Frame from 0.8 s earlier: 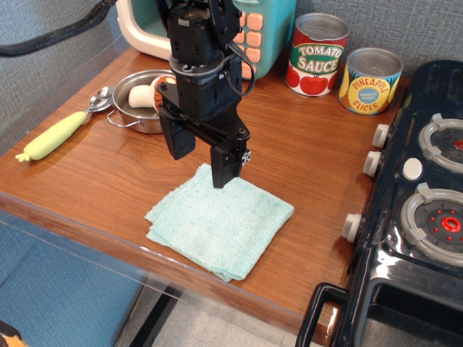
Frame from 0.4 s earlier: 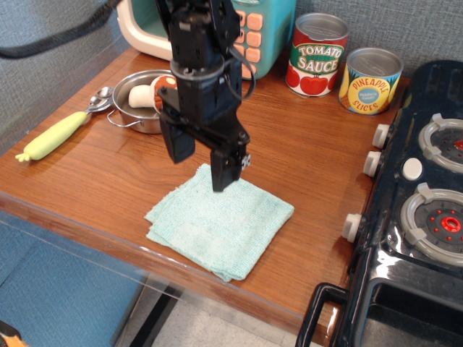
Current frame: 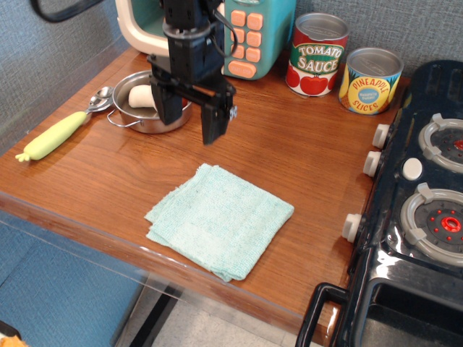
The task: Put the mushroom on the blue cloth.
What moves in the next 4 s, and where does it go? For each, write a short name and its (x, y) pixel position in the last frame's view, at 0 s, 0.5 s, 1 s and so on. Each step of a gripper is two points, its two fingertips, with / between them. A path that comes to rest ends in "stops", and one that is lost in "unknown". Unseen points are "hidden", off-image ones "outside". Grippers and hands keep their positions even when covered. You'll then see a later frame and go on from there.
toy mushroom with brown cap: (160, 95) (160, 95) (160, 95) (158, 96) (156, 93) (179, 113) (218, 177) (235, 211) (236, 212)
black robot gripper: (171, 121)/(211, 141) (156, 107)/(196, 124) (141, 94)/(181, 108) (140, 91)/(177, 104) (144, 93)/(169, 101) (163, 113)/(190, 125) (202, 177)/(228, 193) (216, 204)/(250, 234) (195, 180)/(237, 215)

